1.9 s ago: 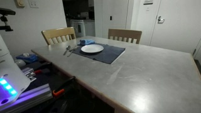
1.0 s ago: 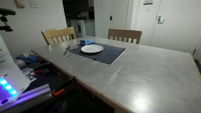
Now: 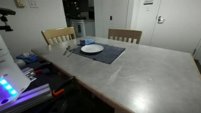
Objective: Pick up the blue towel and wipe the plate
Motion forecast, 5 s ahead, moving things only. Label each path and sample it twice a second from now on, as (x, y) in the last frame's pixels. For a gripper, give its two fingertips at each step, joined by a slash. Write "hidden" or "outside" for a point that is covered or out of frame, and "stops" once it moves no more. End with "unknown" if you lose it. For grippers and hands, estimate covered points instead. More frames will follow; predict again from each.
gripper: (77, 12)/(70, 10) (80, 19)/(75, 17) (82, 23)/(76, 20) (88, 31)/(82, 30) (88, 34)/(82, 32) (87, 37)/(82, 35) (87, 38)/(81, 36) (87, 39)/(82, 37) (87, 39)/(82, 37) (87, 40)/(82, 38) (87, 42)/(82, 40)

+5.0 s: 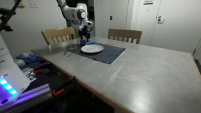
blue towel: (87, 42) (87, 42) (87, 42) (86, 37) (87, 31) (91, 30) (92, 32) (89, 39) (89, 44) (91, 47) (95, 48)
gripper: (87, 42)/(82, 40) (87, 42)/(83, 40) (85, 41)/(85, 41) (85, 37)/(84, 37) (85, 28)/(85, 28) (89, 28)/(89, 27) (91, 31)/(91, 31) (86, 38)/(85, 37) (88, 43)/(88, 43) (88, 49)/(88, 48) (94, 49)/(94, 49)

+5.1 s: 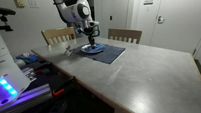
blue towel: (95, 48) (90, 47) (89, 48) (93, 47) (92, 47) (88, 45) (87, 40) (86, 36) (86, 38) (87, 42) (87, 42)
gripper: (93, 49)/(93, 49) (87, 46)/(87, 46) (87, 49)/(87, 49) (94, 49)/(94, 49) (88, 48)/(88, 47) (88, 48)/(88, 48) (91, 38)/(91, 38) (84, 32)/(84, 32) (84, 37)/(84, 37) (86, 41)/(85, 41) (88, 32)/(84, 31)

